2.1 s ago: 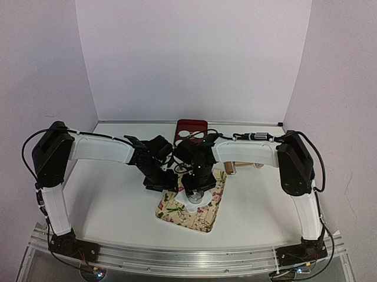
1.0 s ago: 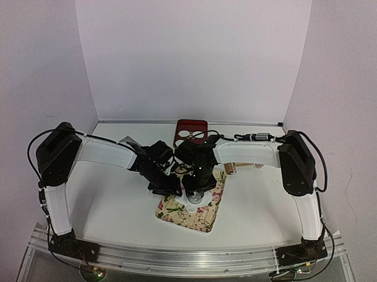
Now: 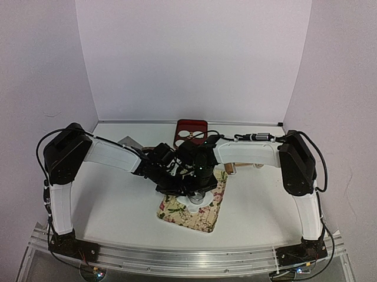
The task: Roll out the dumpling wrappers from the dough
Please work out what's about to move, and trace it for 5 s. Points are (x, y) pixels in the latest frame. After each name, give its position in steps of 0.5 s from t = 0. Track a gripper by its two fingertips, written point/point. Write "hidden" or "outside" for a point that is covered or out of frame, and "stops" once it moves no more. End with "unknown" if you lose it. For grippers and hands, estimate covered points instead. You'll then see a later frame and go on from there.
white dough sheet: (195, 200) (196, 201) (192, 202) (188, 203) (186, 202) (186, 202) (189, 201) (193, 198) (197, 196) (200, 199) (204, 202)
left gripper: (184, 196)/(187, 193) (183, 197)/(186, 194) (177, 201)/(179, 199) (172, 205)/(173, 203) (169, 203)/(171, 200) (172, 201)/(173, 198) (177, 198)/(179, 196) (183, 195)/(185, 192) (193, 191)/(195, 188) (208, 192)/(209, 190) (215, 198)/(217, 196)
right gripper: (190, 196)/(200, 193) (190, 197)/(201, 193) (187, 197)/(199, 194) (187, 197)/(199, 194) (187, 197)/(199, 194) (187, 197)/(199, 193) (187, 195)/(200, 191) (191, 185)/(209, 180) (203, 172)/(224, 169) (217, 173)/(239, 174) (221, 170)/(243, 174)

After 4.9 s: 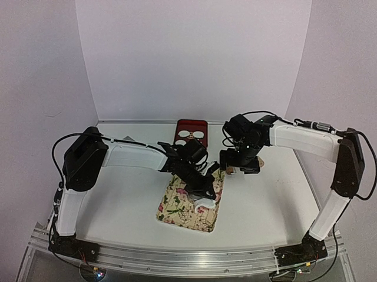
left gripper: (214, 199)/(216, 197) (217, 195)/(219, 193) (218, 193)/(220, 190) (215, 196)/(218, 193) (213, 198)/(215, 194) (203, 190)/(210, 190) (197, 189)/(206, 191) (196, 189)/(207, 193) (197, 191)/(209, 194) (198, 191)/(210, 195) (200, 192)/(208, 195)
right gripper: (222, 170)/(244, 173) (217, 170)/(237, 176) (212, 172)/(228, 181) (208, 183)/(218, 190) (209, 190)/(213, 194) (213, 197)/(215, 199) stops

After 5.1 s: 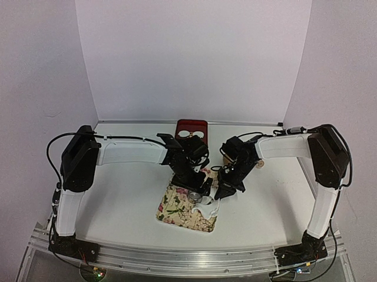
white dough sheet: (207, 205) (207, 205) (207, 205) (207, 205) (208, 207) (208, 209) (218, 217) (230, 196) (217, 178) (203, 176) (194, 174)
left gripper: (200, 193)/(208, 196) (199, 195)/(205, 198) (197, 197)/(203, 199) (197, 198)/(203, 199) (198, 199)/(203, 200) (198, 199)/(203, 200) (198, 199)/(203, 200) (197, 196)/(205, 200) (187, 186)/(196, 190) (174, 174)/(189, 174) (167, 170)/(187, 165)
right gripper: (214, 198)/(216, 200) (214, 198)/(216, 200) (213, 198)/(216, 200) (213, 198)/(216, 200) (215, 200)/(217, 202) (217, 207)/(219, 209) (220, 211)/(222, 213) (228, 186)/(231, 188) (217, 169)/(221, 170) (199, 167)/(210, 171) (189, 165)/(205, 171)

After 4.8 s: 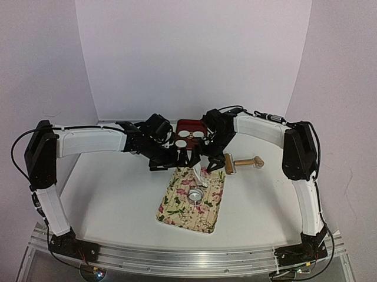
white dough sheet: (199, 175) (186, 173) (185, 175) (187, 176) (186, 172) (182, 165) (181, 164) (185, 163) (191, 165) (195, 165) (195, 165)
left gripper: (167, 170)/(188, 166) (167, 170)/(187, 163) (166, 166)/(186, 156) (170, 170)/(187, 160) (168, 170)/(185, 161) (159, 163)/(177, 156) (175, 160)/(187, 155) (184, 163)/(190, 159) (183, 167)/(187, 165) (181, 169)/(186, 167) (172, 173)/(182, 170)
right gripper: (191, 166)/(207, 172) (186, 162)/(203, 169) (186, 167)/(203, 174) (185, 168)/(202, 175) (183, 165)/(201, 172) (180, 157)/(197, 166) (180, 153)/(194, 164) (183, 152)/(195, 166) (184, 150)/(199, 163) (193, 155)/(205, 166) (196, 172)/(206, 178)

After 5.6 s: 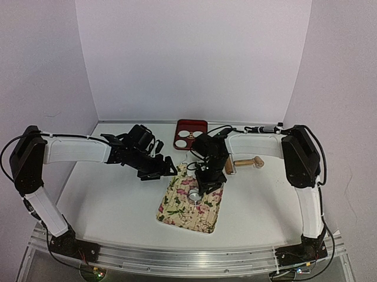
metal ring cutter: (195, 196) (198, 188) (225, 173) (257, 176) (261, 183) stops
metal spatula with wooden handle: hidden hidden hidden (135, 146) (135, 146) (135, 146) (136, 146) (143, 138) (160, 125) (176, 142) (189, 160)
left gripper: (160, 179)/(177, 174) (157, 180)/(175, 175) (145, 175)/(164, 169) (129, 168)/(148, 156) (130, 167)/(145, 151) (143, 162)/(154, 144) (153, 158)/(158, 147) (154, 153)/(157, 148) (155, 149)/(158, 144) (157, 168)/(159, 162) (160, 181)/(164, 174)
right gripper: (201, 194)/(207, 193) (203, 186)/(205, 186) (229, 172)/(232, 172) (261, 176)/(263, 176) (264, 183)/(270, 184) (260, 182)/(276, 185) (256, 165)/(272, 171) (250, 156)/(266, 163) (235, 137)/(249, 146) (217, 129)/(228, 138) (207, 144)/(211, 144)

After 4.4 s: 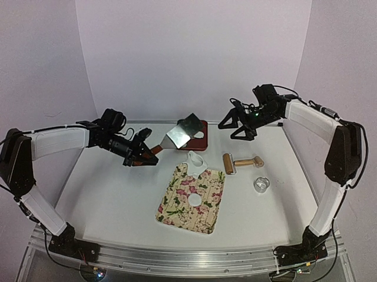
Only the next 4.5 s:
metal spatula with wooden handle: (174, 139) (188, 160) (191, 157) (193, 139) (192, 138) (192, 139) (186, 144) (163, 146) (150, 162) (148, 178)
left gripper: (156, 165)/(158, 160) (161, 184)/(165, 178) (151, 166)/(158, 152) (152, 155)/(157, 141) (153, 150)/(156, 139) (153, 147)/(155, 140) (150, 147)/(152, 141) (130, 144)/(132, 139) (121, 155)/(123, 150) (120, 166)/(123, 162)
right gripper: (219, 127)/(231, 137) (206, 144)/(211, 145) (212, 141)/(214, 143) (214, 126)/(215, 129) (215, 126)/(216, 128) (215, 126)/(216, 129) (215, 132)/(222, 143) (224, 159)/(238, 168) (222, 189)/(233, 193) (219, 192)/(223, 193)

